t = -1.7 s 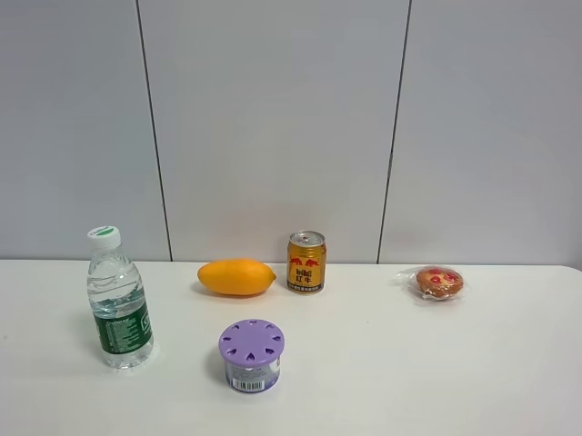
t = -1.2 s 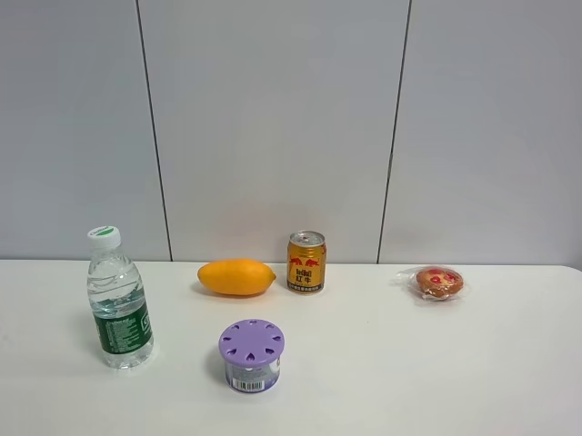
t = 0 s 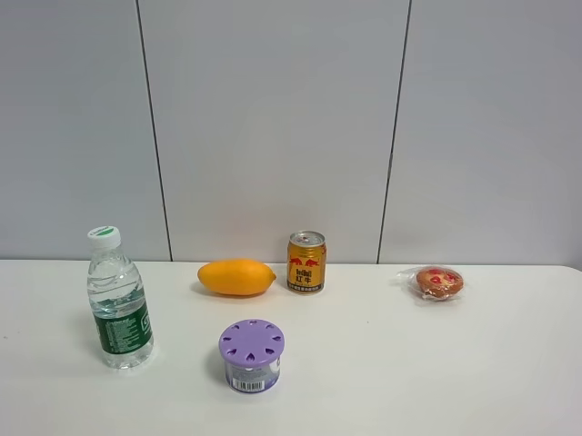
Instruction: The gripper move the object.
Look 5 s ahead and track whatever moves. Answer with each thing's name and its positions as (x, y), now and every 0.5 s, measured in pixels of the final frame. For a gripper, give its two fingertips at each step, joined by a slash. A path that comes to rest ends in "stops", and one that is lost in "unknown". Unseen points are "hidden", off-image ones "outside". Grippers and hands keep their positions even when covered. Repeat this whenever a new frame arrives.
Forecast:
black robot gripper: outside outside outside outside (230, 120)/(226, 111) (245, 218)/(241, 202) (247, 269)/(243, 246) (238, 287)/(235, 261) (232, 295)/(232, 269) (233, 299)/(233, 275) (233, 295)/(233, 275)

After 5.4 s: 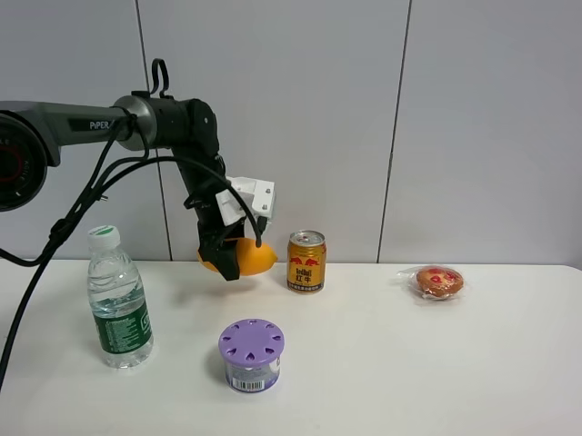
orange mango: (237, 257) (266, 203) (313, 142) (360, 81) (390, 212) (383, 320) (390, 342) (397, 346) stops
black robot gripper: (233, 279)/(233, 261) (272, 225)/(257, 214) (334, 163)/(295, 162) (396, 101)/(333, 110) (424, 227)/(362, 233) (414, 336)/(358, 332) (420, 355)/(366, 352) (456, 317)/(387, 320) (501, 264)/(412, 275) outside outside

